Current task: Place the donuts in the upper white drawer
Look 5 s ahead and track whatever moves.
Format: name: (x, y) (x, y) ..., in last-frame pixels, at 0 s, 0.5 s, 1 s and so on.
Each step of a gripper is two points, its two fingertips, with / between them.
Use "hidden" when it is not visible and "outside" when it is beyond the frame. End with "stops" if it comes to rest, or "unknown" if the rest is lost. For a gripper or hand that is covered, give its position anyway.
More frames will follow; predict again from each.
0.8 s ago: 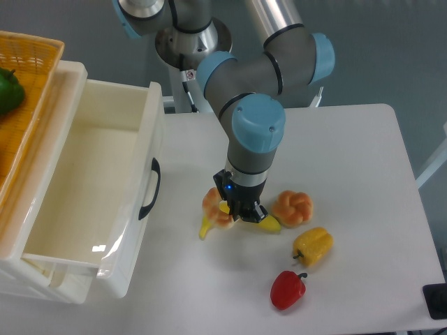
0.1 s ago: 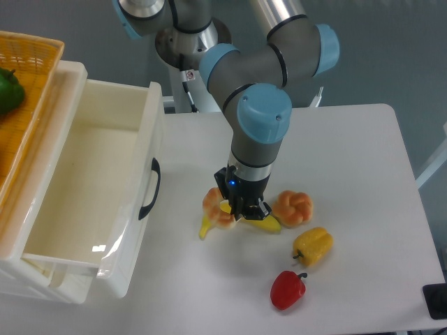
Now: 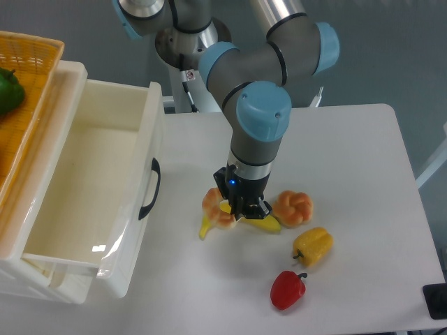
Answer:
golden donut: (221, 208) (223, 206) (217, 202) (189, 189) (146, 173) (109, 163) (97, 165) (94, 184) (89, 214) (87, 228) (87, 228)
gripper: (239, 216)/(236, 213) (243, 213)/(240, 210) (241, 205)/(236, 203) (215, 197)/(209, 195) (175, 177)/(167, 175) (132, 169)/(124, 166) (124, 173)/(106, 166) (124, 174)/(102, 165) (125, 175)/(100, 164) (153, 178)/(108, 158) (196, 194)/(148, 177)

